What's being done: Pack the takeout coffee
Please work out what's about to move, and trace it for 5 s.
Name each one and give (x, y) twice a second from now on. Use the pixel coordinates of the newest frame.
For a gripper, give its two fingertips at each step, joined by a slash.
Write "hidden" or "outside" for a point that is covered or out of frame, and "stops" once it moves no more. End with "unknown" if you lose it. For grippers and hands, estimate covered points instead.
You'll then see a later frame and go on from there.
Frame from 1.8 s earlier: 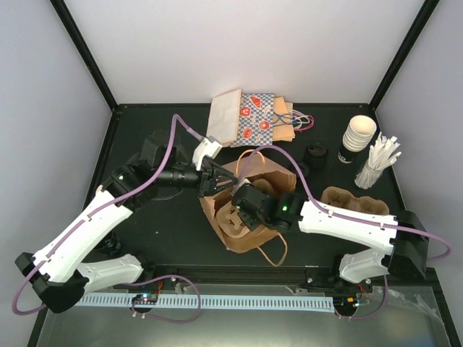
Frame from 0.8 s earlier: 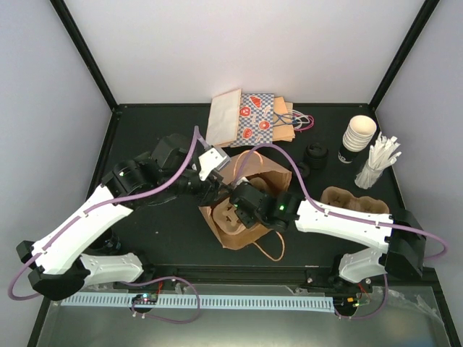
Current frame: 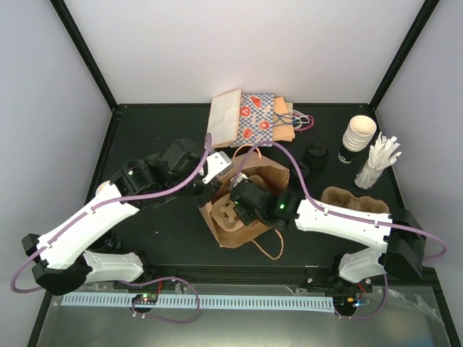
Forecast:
brown paper bag with handles: (244, 200) (244, 204) (244, 208) (242, 213) (240, 219) (236, 219) (233, 218) (230, 217) (228, 215) (230, 215) (233, 211)
brown pulp cup carrier: (239, 203) (239, 201) (238, 205) (236, 211) (235, 216) (231, 220) (227, 222) (223, 225) (219, 228) (219, 228) hidden
robot's left gripper: (220, 184)/(220, 184) (224, 184)/(224, 185) (227, 189)/(227, 189) (209, 182)/(220, 196) (168, 163)/(191, 166) (181, 183)/(200, 185) (196, 187)/(211, 188) (204, 190)/(217, 191) (207, 191)/(219, 192) (208, 189)/(219, 190) (204, 179)/(218, 182)
robot's right gripper: (239, 202)/(245, 198) (239, 202)/(244, 198) (237, 208)/(242, 204) (237, 215)/(241, 211) (232, 221)/(237, 217) (223, 231)/(228, 226) (224, 229)/(229, 224) (220, 234)/(224, 229) (214, 241)/(230, 225) (214, 242)/(232, 223) (218, 234)/(238, 214)

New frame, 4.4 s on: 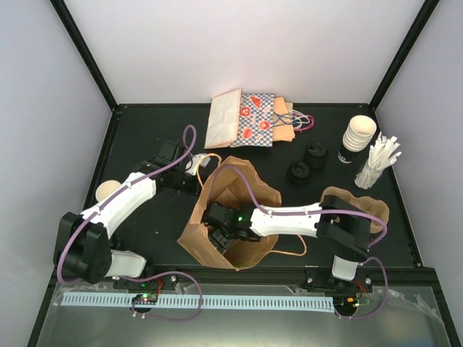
brown paper bag with handles: (229, 215) (233, 211) (236, 207) (236, 207) (235, 209) (234, 210) (233, 207) (229, 196) (220, 189) (220, 207) (221, 207)
brown pulp cup carrier: (219, 228) hidden hidden hidden (232, 222) (232, 222) (232, 222) (222, 207) (214, 193) (220, 202) (219, 199)
robot's left gripper: (208, 189)/(219, 191) (204, 181)/(218, 184) (193, 164)/(210, 170) (193, 163)/(206, 173) (198, 167)/(211, 179) (200, 169)/(214, 181) (212, 175)/(220, 181) (215, 168)/(215, 169) (216, 172)/(216, 173) (217, 180)/(217, 181) (219, 186)/(220, 187)
robot's right gripper: (213, 243)/(231, 223) (218, 236)/(237, 216) (224, 231)/(244, 211) (222, 223)/(244, 202) (223, 200)/(248, 180) (231, 189)/(257, 172) (257, 169)/(287, 155) (280, 170)/(311, 161) (276, 185)/(304, 174) (268, 199)/(292, 185) (262, 221)/(281, 205)

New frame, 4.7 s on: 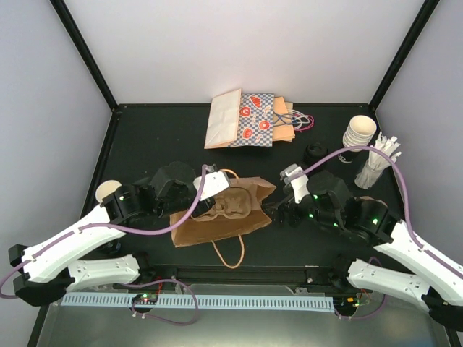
brown paper bag with handles: (222, 211) (220, 204) (219, 196) (222, 201) (221, 202) (221, 203) (220, 204) (223, 205) (224, 207) stops
brown pulp cup carrier: (222, 204) (217, 194) (211, 185) (217, 192) (217, 193) stops
robot's left gripper: (219, 185)/(219, 186) (215, 180)/(216, 180) (209, 168)/(210, 169) (208, 172)/(209, 173) (209, 174)/(210, 175) (210, 174)/(210, 175) (210, 174)/(211, 175) (211, 174)/(211, 174) (213, 178)/(214, 178) (214, 181)/(214, 182) (214, 181)/(214, 182)
robot's right gripper: (262, 207)/(283, 191) (262, 223)/(281, 208) (256, 222)/(277, 209) (259, 220)/(281, 206) (263, 217)/(285, 204) (258, 217)/(278, 201) (254, 213)/(274, 198) (259, 222)/(280, 209) (259, 226)/(279, 214) (260, 228)/(279, 217) (258, 219)/(278, 206)

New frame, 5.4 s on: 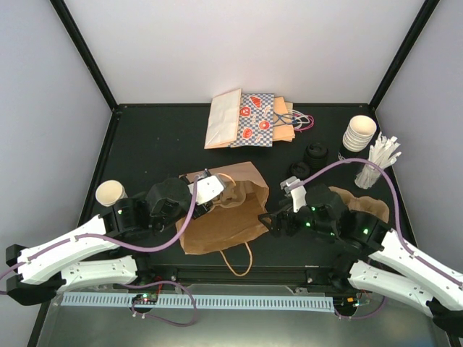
brown paper bag with handles: (222, 210) (216, 192) (210, 175) (201, 163) (196, 159) (195, 159) stops
brown pulp cup carrier: (217, 196) (211, 191) (205, 186) hidden hidden hidden hidden hidden hidden hidden hidden
robot's left gripper: (213, 181)/(214, 182) (209, 167)/(210, 167) (198, 151)/(198, 151) (181, 137)/(181, 137) (176, 134)/(177, 134) (156, 128)/(182, 131) (131, 139)/(163, 142) (134, 180)/(164, 181) (146, 207)/(171, 202) (165, 217)/(165, 217) (178, 213)/(178, 213)
robot's right gripper: (259, 217)/(279, 204) (268, 198)/(293, 185) (295, 181)/(324, 177) (287, 188)/(315, 183) (279, 192)/(307, 186) (275, 192)/(303, 186) (270, 194)/(298, 188) (258, 204)/(283, 198) (248, 213)/(272, 208) (248, 212)/(272, 207) (252, 209)/(276, 204)

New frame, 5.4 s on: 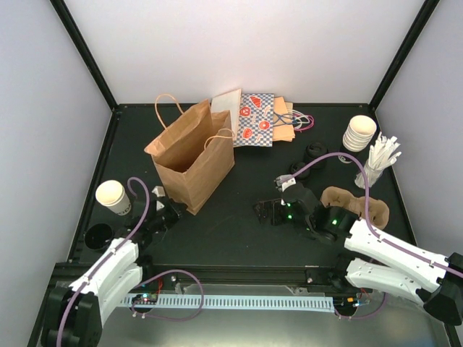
brown paper bag with handles: (193, 158) (201, 151) (204, 146) (201, 151) stops
robot's left gripper: (186, 207)/(186, 206) (195, 201)/(196, 201) (196, 188)/(196, 188) (158, 178)/(163, 176) (112, 188)/(134, 178) (117, 188)/(128, 182) (118, 189)/(124, 185) (115, 190)/(121, 187) (113, 186)/(114, 186) (112, 181)/(112, 180) (119, 180)/(120, 180)
robot's right gripper: (254, 206)/(278, 202) (258, 207)/(282, 203) (264, 204)/(290, 201) (266, 203)/(292, 200) (268, 204)/(293, 200) (266, 206)/(291, 200) stops

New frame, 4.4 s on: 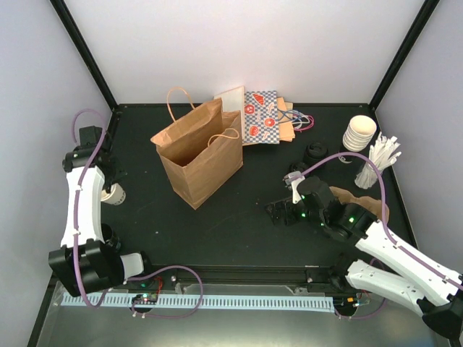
nested white paper cups: (110, 192) (116, 192) (120, 186) (119, 187) (119, 187) (126, 186) (144, 192) (153, 199) (158, 204) (161, 208) (161, 208)
robot's left gripper: (111, 180)/(112, 180) (118, 181)/(119, 180) (123, 173)/(124, 173) (117, 176)/(118, 176) (119, 176)/(120, 175) (127, 174)/(128, 174) (142, 180)/(143, 180) (159, 194)/(160, 194) (159, 197)/(160, 197) stops
robot's right gripper: (265, 207)/(289, 199) (264, 208)/(288, 200) (264, 208)/(288, 200) (264, 208)/(288, 200) (264, 209)/(288, 200) (257, 208)/(279, 200) (204, 226)/(217, 206) (188, 228)/(197, 199) (178, 226)/(184, 196) (174, 226)/(179, 203) (173, 222)/(178, 204)

